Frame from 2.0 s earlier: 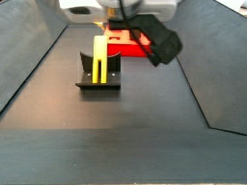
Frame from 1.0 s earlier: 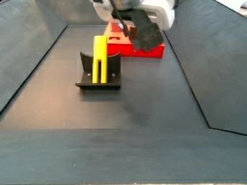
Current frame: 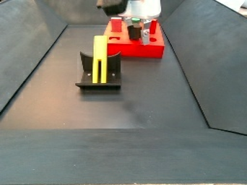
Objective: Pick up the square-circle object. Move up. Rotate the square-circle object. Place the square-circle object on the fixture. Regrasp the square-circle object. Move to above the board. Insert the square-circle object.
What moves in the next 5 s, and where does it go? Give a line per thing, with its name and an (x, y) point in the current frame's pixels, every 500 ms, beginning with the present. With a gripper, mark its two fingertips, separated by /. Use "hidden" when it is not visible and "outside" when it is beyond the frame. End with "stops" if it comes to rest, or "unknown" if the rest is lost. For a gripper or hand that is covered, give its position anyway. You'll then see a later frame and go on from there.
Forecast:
gripper: (132, 38)/(145, 43) (134, 40)/(140, 42) (132, 40)/(134, 41) (122, 41)/(121, 41) (114, 41)/(112, 41) (108, 41)/(105, 41) (104, 41)/(100, 41) (102, 41)/(98, 41) stops

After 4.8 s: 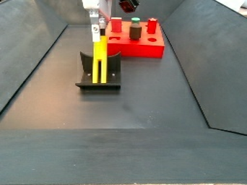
yellow two-pronged square-circle object: (100, 59) (100, 59) (100, 59) (100, 59) (100, 56) (100, 41) (102, 20) (109, 7) (130, 1) hidden hidden
gripper: (102, 41)/(98, 41) (102, 41)/(98, 41) (102, 41)/(98, 41) (102, 41)/(98, 41) (100, 42)/(97, 42) (101, 26)/(99, 24) outside outside outside outside outside

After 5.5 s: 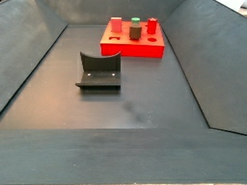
yellow two-pronged square-circle object: hidden hidden (136, 1) (136, 1) (137, 1) (142, 2) (150, 4) (155, 6) (153, 8) (153, 11) (153, 14)
gripper: outside outside outside outside outside outside outside outside outside outside/(156, 1) (152, 8)/(152, 11)

